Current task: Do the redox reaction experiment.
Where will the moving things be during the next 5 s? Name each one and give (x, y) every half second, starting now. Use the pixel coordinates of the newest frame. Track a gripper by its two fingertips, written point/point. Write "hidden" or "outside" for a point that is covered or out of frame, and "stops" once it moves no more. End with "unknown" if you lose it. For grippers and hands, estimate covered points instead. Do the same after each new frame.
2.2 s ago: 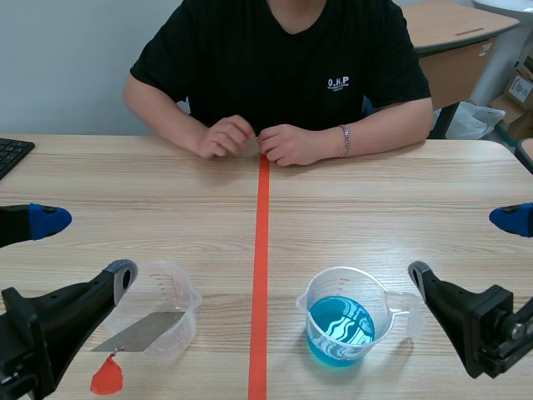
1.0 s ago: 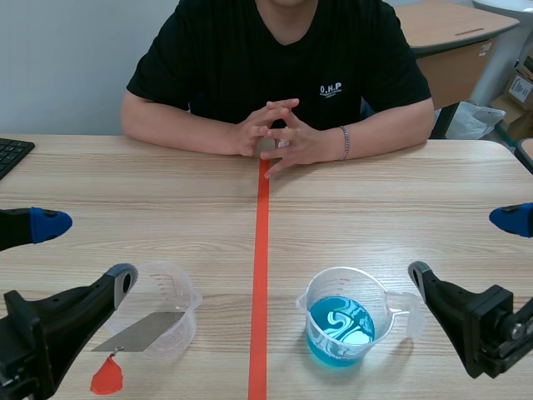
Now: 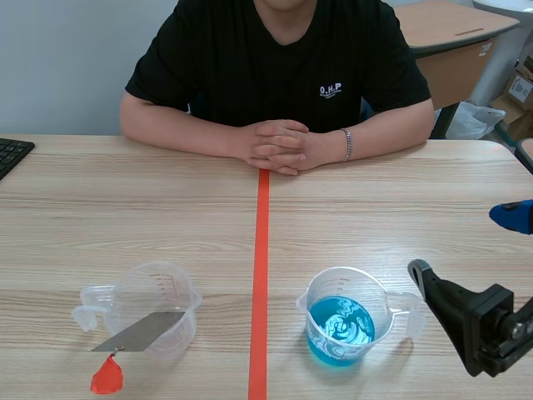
metal plate with red tab: (136, 338) (136, 338) (136, 338) (136, 338) hidden hidden hidden hidden hidden (148, 226) (170, 188)
robot's right gripper: (417, 269)/(491, 220) (411, 255)/(481, 194) (309, 278)/(359, 190) (201, 383)/(238, 256) outside/(151, 298) outside/(118, 303) (99, 381)/(111, 333) (109, 345)/(110, 341) (134, 264)/(136, 261) (132, 194)/(134, 191) (142, 120)/(145, 117)

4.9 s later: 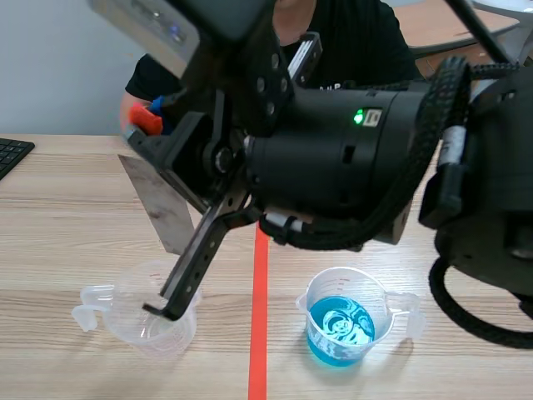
metal plate with red tab: (158, 194) (217, 164) (294, 148) (329, 173) (363, 198) (396, 215) (395, 215) (394, 215) stops
robot's left gripper: outside outside outside outside outside outside outside outside outside (44, 272)/(44, 272) (118, 219)/(118, 219)
robot's right gripper: (136, 140)/(139, 137) (210, 95)/(212, 92) (299, 83)/(301, 80) (357, 130)/(358, 127) (388, 152)/(390, 149) (423, 162)/(424, 159) stops

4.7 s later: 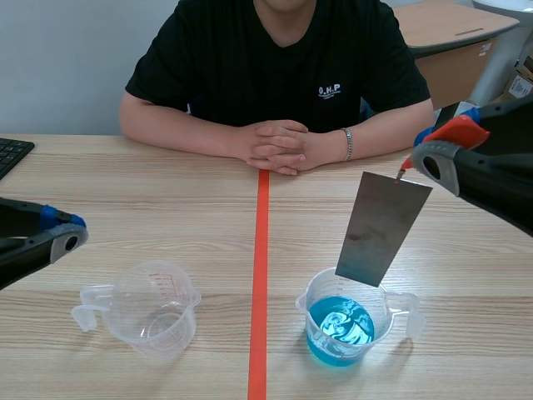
robot's left gripper: (73, 225)/(73, 225) (159, 224)/(159, 224) (257, 238)/(257, 238) (267, 264)/(267, 264) (309, 266)/(309, 266) (314, 253)/(314, 253) (312, 252)/(312, 252) (312, 252)/(312, 252) (312, 252)/(312, 252) (312, 252)/(312, 252) (288, 261)/(288, 261)

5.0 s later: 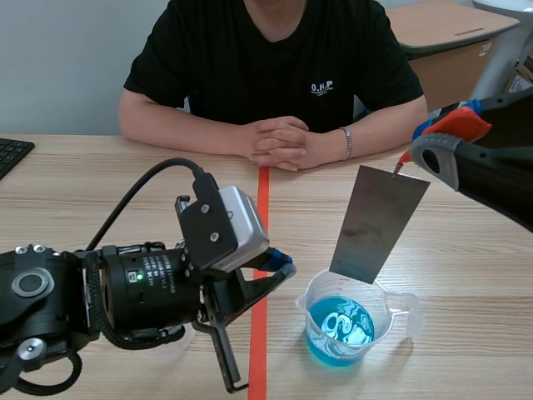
metal plate with red tab: (388, 208) (389, 208) (388, 207) (387, 206) (380, 225) (370, 250) (361, 274) (356, 294) (353, 299) stops
robot's left gripper: (288, 261)/(288, 261) (198, 283)/(198, 283) (92, 283)/(92, 283) outside outside stops
robot's right gripper: (422, 154)/(423, 150) (422, 155)/(423, 151) (422, 155)/(423, 152) (422, 155)/(423, 152) (428, 172)/(429, 169) (416, 192)/(417, 189) (390, 234)/(391, 231) (380, 258)/(381, 256) (378, 267)/(378, 265) stops

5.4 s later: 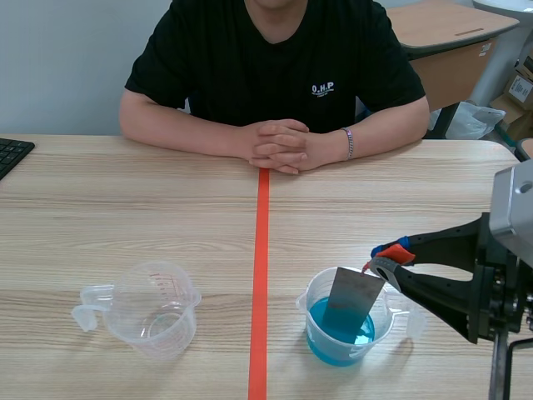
metal plate with red tab: (353, 299) (363, 284) (373, 258) (379, 229) (378, 210) (382, 200) (385, 201) stops
robot's left gripper: outside outside outside outside outside outside outside (53, 294)/(53, 294) (162, 255)/(162, 255) (259, 238)/(259, 238) (291, 252)/(291, 252)
robot's right gripper: (378, 267)/(378, 265) (386, 247)/(387, 244) (404, 219)/(405, 216) (413, 183)/(414, 180) (413, 158)/(415, 154) (422, 136)/(424, 133) stops

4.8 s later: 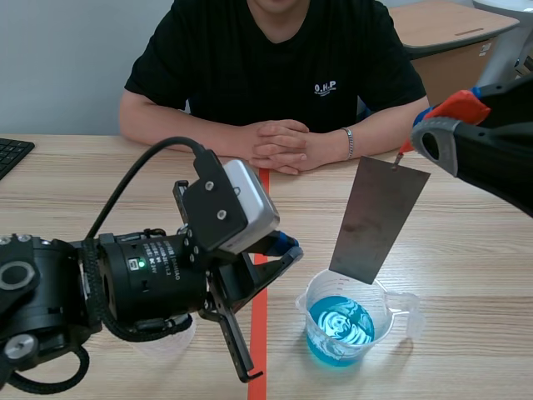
metal plate with red tab: (388, 203) (388, 203) (388, 203) (388, 203) (388, 203) (388, 203) (388, 204) (388, 211) (384, 227) (381, 243) (360, 282)
robot's left gripper: (291, 244)/(291, 244) (296, 247)/(296, 247) (299, 246)/(299, 246) (299, 246)/(299, 246) (280, 250)/(280, 250) (186, 255)/(186, 255) (31, 329)/(31, 329) outside outside outside outside
robot's right gripper: (423, 140)/(424, 137) (423, 140)/(424, 137) (423, 140)/(424, 137) (423, 140)/(424, 137) (423, 140)/(424, 137) (423, 140)/(424, 137) (423, 140)/(424, 137) (423, 142)/(424, 138) (436, 151)/(437, 148) (410, 199)/(411, 196) (389, 245)/(389, 242)

